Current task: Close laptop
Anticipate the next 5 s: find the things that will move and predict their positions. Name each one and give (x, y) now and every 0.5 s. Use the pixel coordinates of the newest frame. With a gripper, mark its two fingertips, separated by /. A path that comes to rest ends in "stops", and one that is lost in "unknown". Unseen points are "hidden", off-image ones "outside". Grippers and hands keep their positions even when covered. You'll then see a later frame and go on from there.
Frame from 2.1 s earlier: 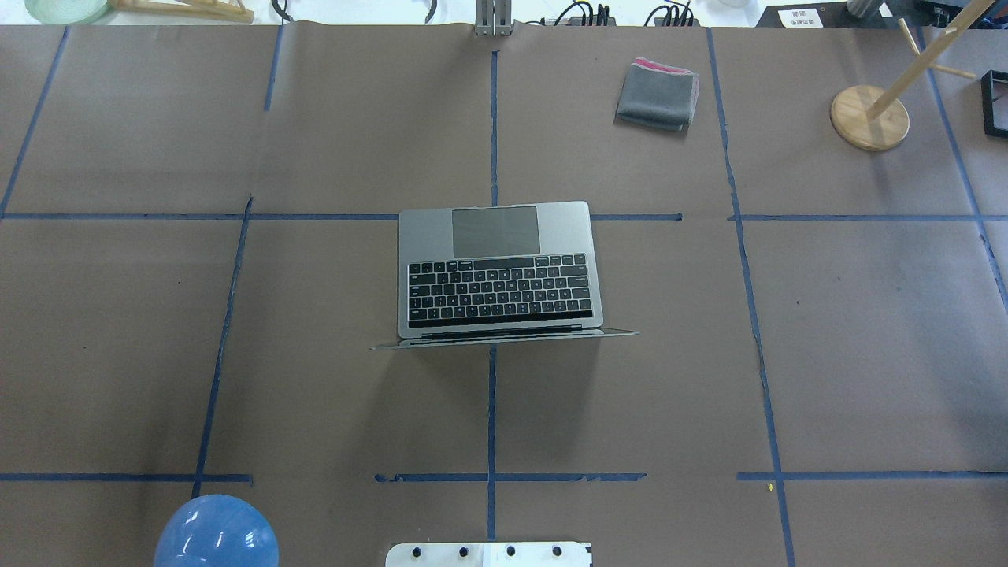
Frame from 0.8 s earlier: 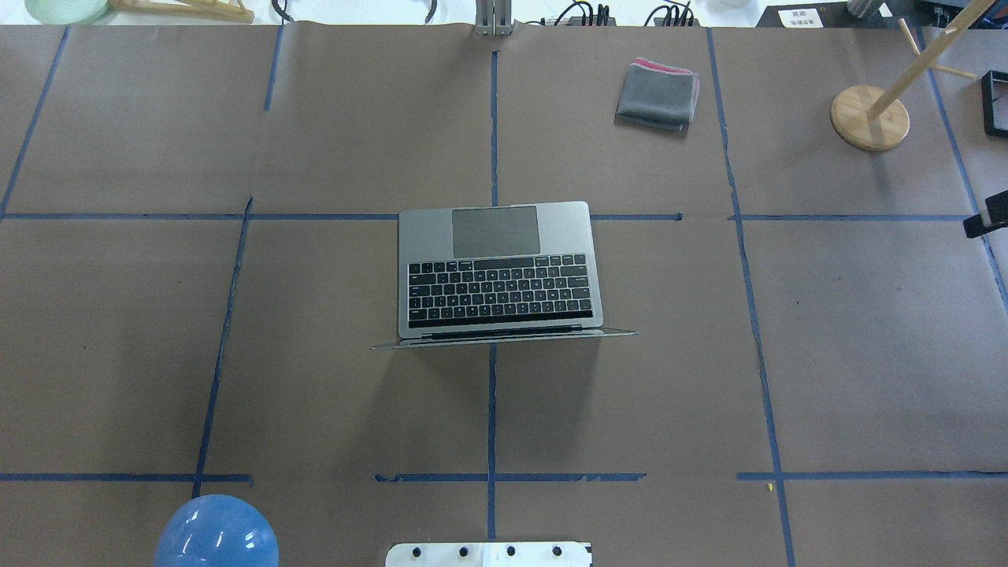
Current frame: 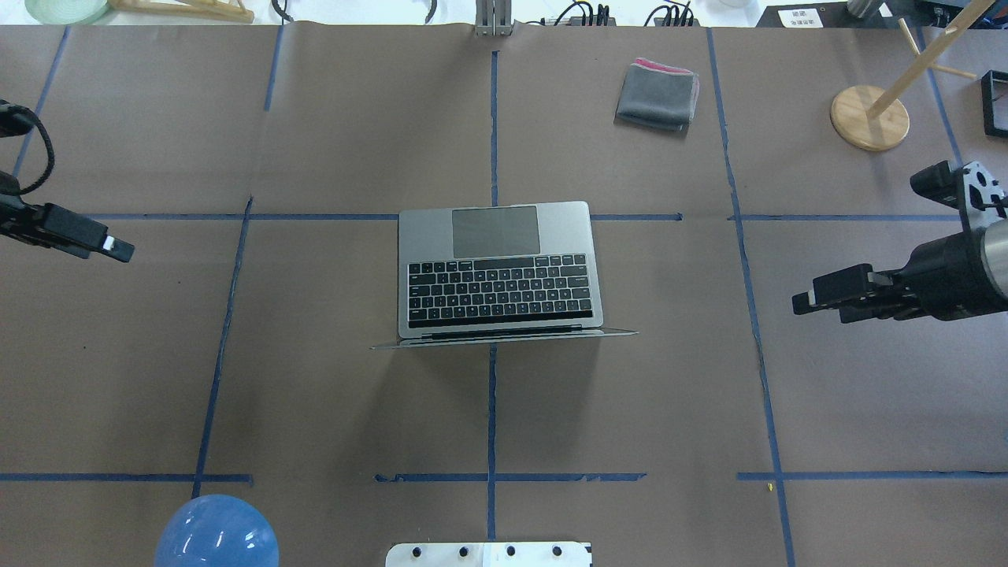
robot's left gripper: (89, 249)/(127, 253) (213, 319)/(221, 319) (306, 366)/(307, 366) (357, 390)/(358, 390) (385, 400)/(385, 400) (390, 389)/(391, 389) (394, 373)/(394, 373) (395, 340)/(395, 340) (387, 288)/(388, 288) (389, 261)/(389, 261) (391, 232)/(391, 232)
robot's right gripper: (798, 304)/(846, 312) (756, 368)/(773, 370) (725, 418)/(726, 418) (679, 423)/(680, 423) (632, 400)/(632, 400) (616, 368)/(617, 368) (630, 334)/(630, 334) (625, 309)/(626, 309) (614, 284)/(615, 284) (611, 256)/(611, 256) (595, 215)/(596, 215)

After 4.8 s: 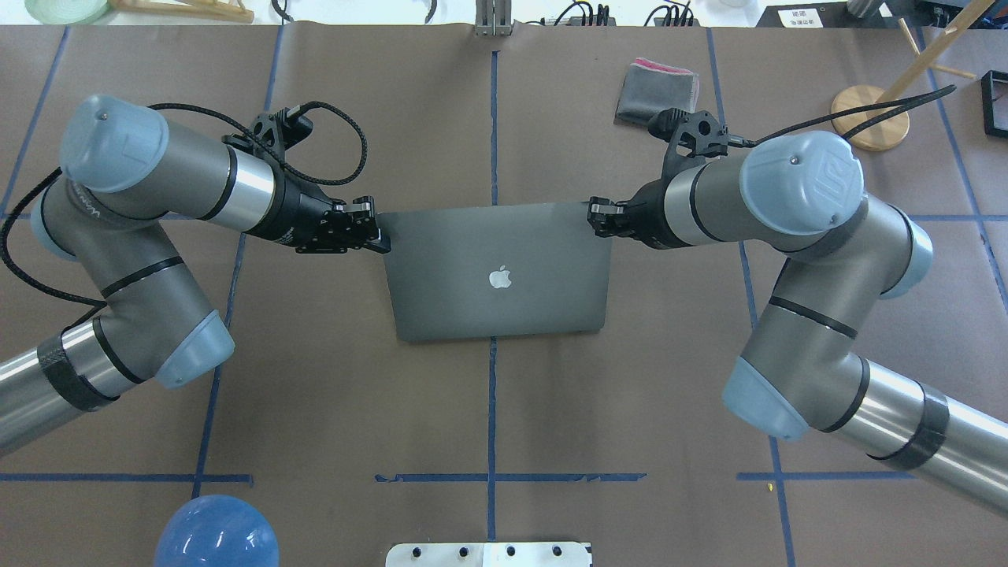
robot's left gripper: (388, 245)/(388, 245) (397, 223)/(398, 223) (398, 227)/(398, 227) (386, 220)/(388, 219) (265, 194)/(308, 184) (57, 134)/(111, 142) outside outside outside stops
robot's right gripper: (601, 229)/(601, 229) (591, 207)/(592, 207) (588, 206)/(588, 206) (600, 193)/(604, 194) (671, 174)/(717, 179) (854, 159)/(914, 153) outside outside outside outside outside

